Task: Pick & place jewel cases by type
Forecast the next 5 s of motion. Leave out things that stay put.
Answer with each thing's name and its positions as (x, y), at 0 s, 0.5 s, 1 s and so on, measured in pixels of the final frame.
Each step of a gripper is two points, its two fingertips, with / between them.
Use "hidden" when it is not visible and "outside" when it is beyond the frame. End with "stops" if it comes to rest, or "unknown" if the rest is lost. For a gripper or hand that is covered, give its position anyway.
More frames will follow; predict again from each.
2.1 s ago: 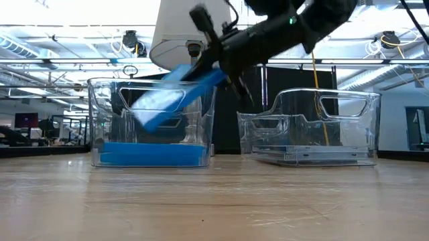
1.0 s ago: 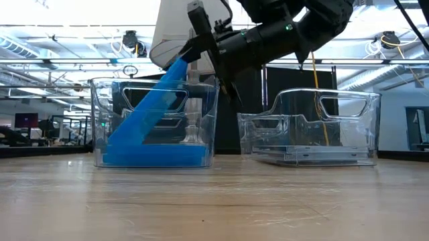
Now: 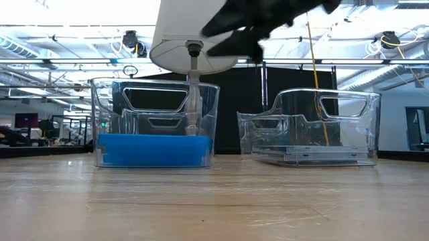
blue plastic disc case: (154, 140) (154, 140) (154, 140) (154, 140) (154, 140) (154, 140) (154, 140) (148, 140) (139, 140) stops
clear plastic bin with blue cases: (154, 124) (154, 124) (154, 124) (154, 124) (154, 124) (154, 124) (154, 124) (148, 124) (141, 123) stops
left gripper: outside outside outside (158, 56)/(164, 53) (158, 78)/(164, 76) (162, 87)/(169, 86) (146, 110)/(155, 108) (129, 120)/(135, 118) (114, 119)/(120, 117) (116, 117)/(123, 114) (118, 102)/(132, 101)
right gripper: (200, 33)/(206, 54) (268, 8)/(273, 21) (315, 50)/(301, 56) (357, 76)/(332, 82) (360, 86)/(333, 90) (359, 113)/(332, 116) (347, 105)/(329, 112) (321, 101)/(324, 107) (307, 98)/(312, 102) (294, 97)/(298, 99) (297, 91)/(296, 101)

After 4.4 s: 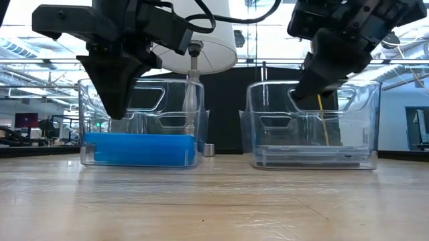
left gripper: (115, 120)/(121, 117) (118, 105)/(130, 104) (120, 90)/(140, 90) outside outside outside outside (81, 46)/(80, 72) (79, 48)/(78, 77) stops
right gripper: (293, 98)/(298, 99) (296, 92)/(296, 100) (299, 86)/(295, 102) (296, 32)/(305, 56) (319, 1)/(335, 23) (335, 9)/(351, 30) (334, 23)/(353, 51) (334, 37)/(354, 72) stops

